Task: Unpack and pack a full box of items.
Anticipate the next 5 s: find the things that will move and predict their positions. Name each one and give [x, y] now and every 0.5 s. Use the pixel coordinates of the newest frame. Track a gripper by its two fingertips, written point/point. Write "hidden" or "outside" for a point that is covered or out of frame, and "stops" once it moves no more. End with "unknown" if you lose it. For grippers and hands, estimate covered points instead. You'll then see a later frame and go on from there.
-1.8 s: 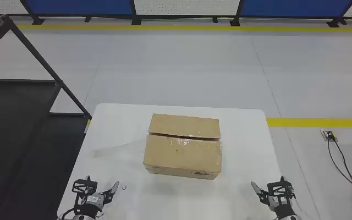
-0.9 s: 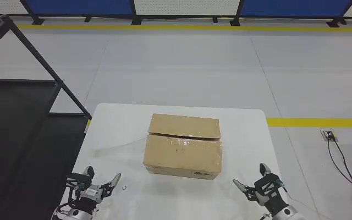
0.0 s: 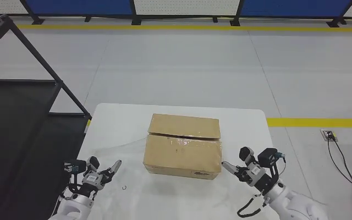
robot's left gripper: [92, 159]/[121, 162] [90, 159]/[117, 160] [102, 152]/[131, 156] [100, 152]/[129, 156] [105, 149]/[133, 154] [117, 154]/[143, 168] [123, 162]/[147, 180] [123, 162]/[147, 180] [124, 162]/[149, 180] stops
robot's right gripper: [221, 165]/[243, 150] [215, 155]/[236, 143] [214, 152]/[229, 143] [214, 151]/[220, 141] [226, 180]/[222, 156] [217, 209]/[215, 177] [217, 198]/[215, 172] [217, 196]/[215, 171] [205, 155]/[210, 152] [199, 135]/[208, 139] [199, 121]/[209, 124]

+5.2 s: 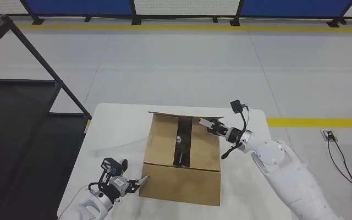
robot's left gripper: [124, 160]/[149, 178] [127, 162]/[153, 180] [127, 165]/[153, 183] [128, 167]/[154, 186] [113, 158]/[140, 170] [105, 156]/[135, 156] [117, 154]/[147, 158] [122, 156]/[151, 163] [113, 155]/[143, 160] [109, 154]/[138, 159] [114, 155]/[145, 168]
robot's right gripper: [199, 121]/[209, 124] [195, 109]/[209, 116] [193, 101]/[211, 110] [193, 102]/[211, 111] [190, 100]/[202, 108] [175, 136]/[188, 129] [171, 144]/[185, 137] [168, 148]/[183, 145] [166, 146]/[180, 147] [171, 140]/[176, 145] [166, 136]/[169, 138]

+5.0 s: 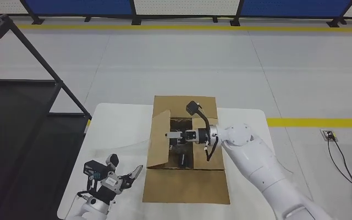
robot's left gripper: [112, 155]/[143, 167] [129, 153]/[160, 168] [119, 148]/[152, 155] [100, 157]/[133, 158] [98, 164]/[131, 164] [97, 166]/[129, 166] [93, 165]/[125, 165] [89, 162]/[126, 165] [109, 159]/[147, 174] [155, 141]/[189, 158] [156, 141]/[190, 158]
robot's right gripper: [167, 136]/[169, 138] [158, 137]/[160, 136] [156, 144]/[156, 140] [172, 137]/[168, 132] [180, 138]/[175, 132] [181, 138]/[176, 132] [180, 136]/[177, 131] [183, 136]/[179, 129] [200, 137]/[193, 127] [230, 138]/[220, 125] [229, 138]/[220, 125]

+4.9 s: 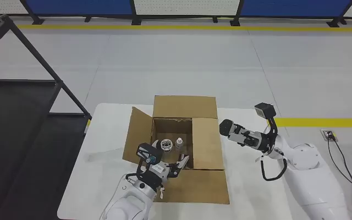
robot's left gripper: [156, 141]/[190, 158] [160, 141]/[191, 155] [179, 143]/[204, 148] [191, 149]/[212, 151] [197, 144]/[217, 146] [211, 136]/[236, 145] [229, 142]/[257, 156] [233, 147]/[261, 160] [232, 149]/[261, 161] [236, 142]/[265, 154] [220, 116]/[249, 131]
robot's right gripper: [229, 138]/[220, 125] [231, 140]/[222, 124] [249, 146]/[240, 127] [261, 150]/[251, 130] [262, 148]/[252, 128] [285, 141]/[271, 122] [321, 142]/[303, 125] [329, 145]/[310, 126] [326, 143]/[307, 126] [327, 144]/[309, 127] [328, 136]/[308, 118]

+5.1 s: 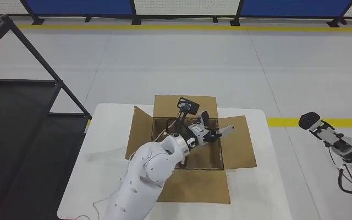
robot's left gripper: [205, 115]/[234, 129] [145, 126]/[170, 135] [145, 126]/[170, 136] [130, 129]/[154, 134] [71, 149]/[91, 147] [44, 189]/[58, 186] [51, 185]/[66, 182] [69, 174]/[77, 172] stops
robot's right gripper: [321, 134]/[302, 116] [261, 142]/[258, 119] [259, 141]/[256, 119] [248, 149]/[246, 121] [216, 164]/[215, 125] [186, 163]/[189, 127] [182, 164]/[186, 128] [175, 160]/[181, 128] [174, 153]/[183, 126] [174, 150]/[181, 134] [176, 147]/[179, 138]

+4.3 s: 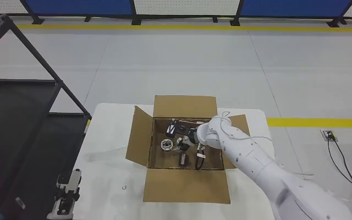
small white bottle: [179, 145] [179, 143] [178, 141] [177, 139] [178, 140] [179, 140] [179, 140] [178, 142] [177, 144] [177, 142] [191, 135]
robot's right gripper: [174, 153]/[182, 129] [176, 148]/[180, 139] [174, 144]/[177, 134] [175, 140]/[178, 130] [177, 143]/[181, 132] [177, 143]/[181, 132] [177, 143]/[181, 132] [176, 145]/[180, 134] [175, 148]/[179, 136] [175, 147]/[179, 134] [185, 144]/[191, 131]

